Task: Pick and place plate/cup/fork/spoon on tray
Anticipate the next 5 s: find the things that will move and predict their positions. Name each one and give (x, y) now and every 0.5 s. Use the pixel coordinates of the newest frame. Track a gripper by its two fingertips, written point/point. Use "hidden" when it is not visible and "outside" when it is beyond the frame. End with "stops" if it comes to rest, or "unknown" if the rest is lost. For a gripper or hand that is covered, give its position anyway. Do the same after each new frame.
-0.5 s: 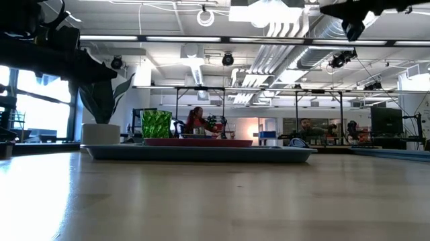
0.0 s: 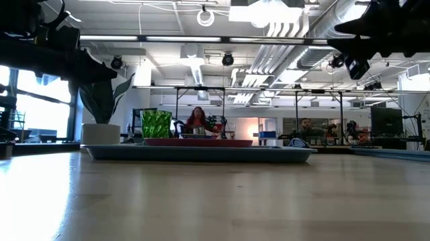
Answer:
robot's left gripper: (118, 76)/(118, 76) (118, 76)/(118, 76) (118, 76)/(118, 76) (118, 76)/(118, 76) (118, 76)/(118, 76) (118, 76)/(118, 76) (116, 32)/(116, 32) (117, 34)/(117, 34) (119, 70)/(119, 70) (118, 75)/(118, 75) (118, 75)/(118, 75)
robot's right gripper: (335, 27)/(328, 40) (339, 40)/(331, 52) (338, 39)/(330, 50) (341, 28)/(334, 39) (336, 37)/(330, 47) (335, 41)/(329, 51) stops

